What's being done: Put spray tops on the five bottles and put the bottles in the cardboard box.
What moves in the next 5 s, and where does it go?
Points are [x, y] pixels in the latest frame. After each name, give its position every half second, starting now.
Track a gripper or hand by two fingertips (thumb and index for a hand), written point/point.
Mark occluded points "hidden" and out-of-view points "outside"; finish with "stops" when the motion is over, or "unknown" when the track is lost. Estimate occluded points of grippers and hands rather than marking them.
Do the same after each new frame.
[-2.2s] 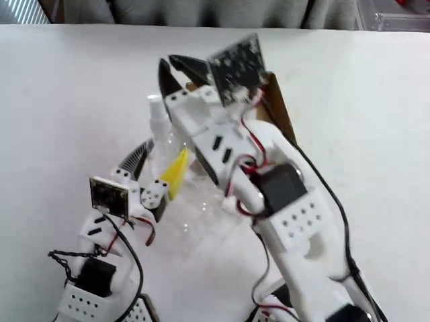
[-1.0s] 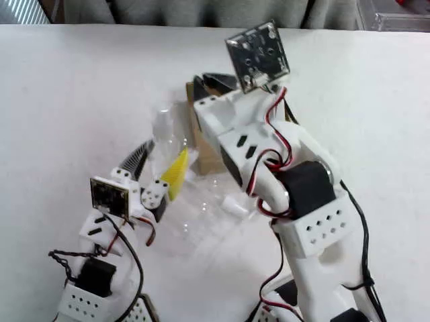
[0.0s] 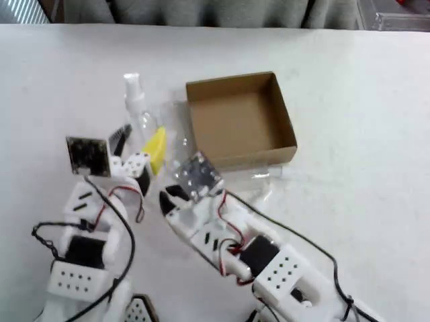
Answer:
clear bottle with spray top: [140, 114] [141, 117] [140, 128] [138, 130] [139, 96] [162, 55] [172, 60] [167, 55] [169, 49] [182, 41] [193, 34]
cardboard box: [241, 123] [241, 123] [241, 123] [241, 123] [241, 123] [241, 123] [241, 123] [235, 123] [232, 124] stops
left gripper: [130, 125]/[163, 127] [130, 127]/[164, 131] [127, 132]/[165, 133] [125, 131]/[165, 130] [134, 102]/[169, 100] [155, 66]/[190, 66] [163, 68]/[196, 68] [158, 63]/[190, 62] [161, 58]/[192, 56] [174, 53]/[203, 50] [186, 47]/[213, 44]
right gripper: [161, 191]/[167, 187] [153, 188]/[157, 184] [167, 186]/[171, 183] [193, 174]/[198, 172] [257, 133]/[263, 133] [285, 125]/[292, 124] [285, 129]/[292, 127] [276, 136]/[284, 135] [270, 140]/[279, 139] [269, 140]/[277, 139] [268, 139]/[275, 139]

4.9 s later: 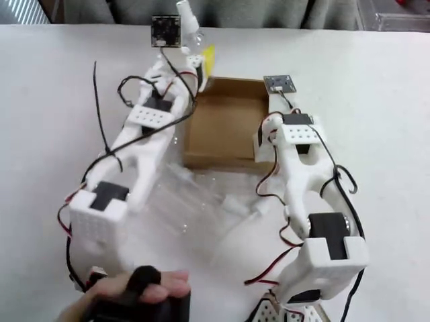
clear bottle with spray top: [192, 36] [196, 29] [193, 29] [191, 42] [192, 44] [193, 46] [191, 50] [190, 59] [189, 64] [189, 67] [191, 70]
cardboard box: [232, 124] [232, 124] [232, 124] [232, 124] [230, 124] [225, 125] [219, 127] stops
clear plastic bottle: [168, 205] [168, 205] [168, 205] [168, 205] [167, 206] [165, 208] [163, 212] stops
left gripper: [185, 48]/[213, 45] [188, 43]/[215, 40] [185, 40]/[214, 38] [183, 55]/[211, 55] [185, 55]/[213, 54] [185, 57]/[213, 57] [182, 60]/[211, 60] [178, 68]/[206, 70] [177, 72]/[206, 73] [178, 73]/[206, 74] [178, 75]/[209, 77]
right gripper: [268, 140]/[275, 139] [268, 138]/[275, 138] [268, 138]/[275, 138] [268, 138]/[275, 138] [264, 139]/[271, 138] [254, 142]/[261, 140] [251, 143]/[258, 141] [257, 142]/[264, 140] stops
human hand: [144, 297]/[187, 290] [146, 297]/[191, 294] [146, 321]/[179, 315] [151, 321]/[182, 317] [149, 321]/[183, 318] [151, 321]/[178, 317] [146, 321]/[171, 318] [144, 321]/[168, 321] [147, 321]/[175, 320] [145, 321]/[174, 318] [138, 320]/[169, 317]

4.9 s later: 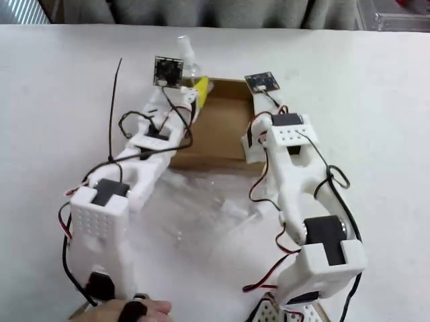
clear bottle with spray top: [190, 70] [192, 72] [191, 82] stops
left gripper: [179, 75]/[207, 76] [176, 74]/[215, 80] [174, 73]/[219, 81] [171, 74]/[222, 85] [163, 94]/[215, 107] [139, 126]/[195, 139] [115, 158]/[174, 172] [104, 186]/[149, 208] [129, 209]/[146, 248] [148, 216]/[156, 261] [156, 217]/[160, 260]
human hand: [142, 321]/[171, 317] [121, 317]/[160, 317] [116, 317]/[157, 319] outside outside outside outside outside outside outside outside

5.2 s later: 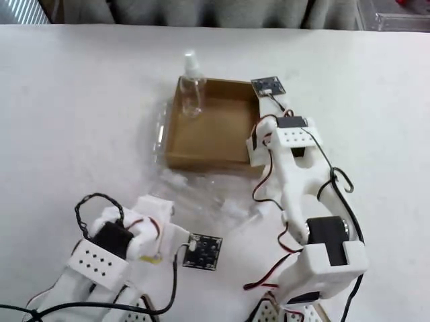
clear plastic bottle: [163, 213] hidden hidden hidden hidden hidden hidden [137, 217] [130, 224] [128, 228] [128, 228]
clear plastic bottle: [186, 197] [186, 197] [188, 193] stops
left gripper: [159, 219]/[161, 261] [162, 215]/[161, 260] [166, 204]/[163, 257] [168, 200]/[166, 256] [171, 200]/[168, 255] [171, 205]/[170, 252] [158, 206]/[164, 245] [135, 200]/[156, 240] [132, 197]/[160, 241] [137, 193]/[161, 237] [140, 195]/[160, 237]

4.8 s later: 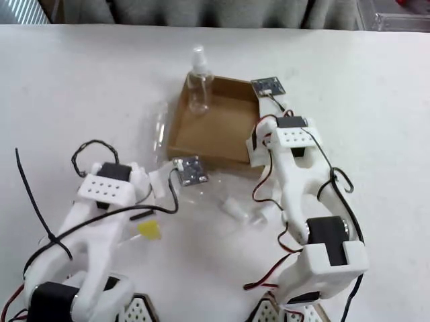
clear bottle with spray top: [199, 81] [199, 81] [200, 82] [202, 83] [204, 84] [204, 84] [204, 84] [204, 84] [207, 85] stops
cardboard box: [220, 125] [220, 125] [222, 125] [225, 126] [228, 127] [228, 127] [228, 127] [228, 127] [233, 127] stops
clear plastic bottle: [128, 228] [128, 226] [128, 223] [127, 221] [126, 220] [125, 219] [125, 218] [126, 211] [128, 211] [130, 210] [124, 216]
left gripper: [139, 195]/[160, 239] [140, 195]/[160, 238] [141, 196]/[158, 236] [139, 194]/[157, 232] [136, 190]/[158, 237] [132, 188]/[150, 237] [134, 190]/[151, 236] [134, 191]/[148, 225] [134, 190]/[150, 221] [130, 188]/[165, 219] [124, 180]/[159, 233]
right gripper: [263, 144]/[270, 143] [263, 144]/[270, 143] [266, 145]/[272, 144] [271, 146]/[278, 145] [274, 145]/[281, 144] [274, 145]/[281, 144] [274, 145]/[281, 144] [274, 145]/[281, 144] [280, 144]/[287, 143] stops

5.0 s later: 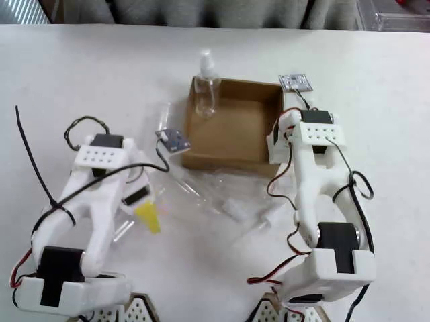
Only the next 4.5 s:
clear plastic bottle: [124, 216] [124, 216] [123, 209] [122, 205] [121, 202] [120, 200] [120, 200] [120, 200] [119, 199] [114, 197]
left gripper: [124, 180]/[159, 233] [126, 182]/[159, 225] [128, 188]/[154, 220] [126, 187]/[149, 214] [123, 185]/[147, 212] [121, 184]/[144, 209] [120, 184]/[144, 209] [120, 184]/[144, 209] [119, 183]/[143, 208] [114, 182]/[138, 205]
right gripper: [280, 144]/[287, 143] [280, 144]/[287, 143] [280, 144]/[287, 143] [286, 144]/[292, 144] [281, 164]/[288, 164] [276, 185]/[283, 185] [274, 195]/[281, 195] [279, 199]/[286, 199] [308, 189]/[315, 190] [331, 182]/[338, 184]

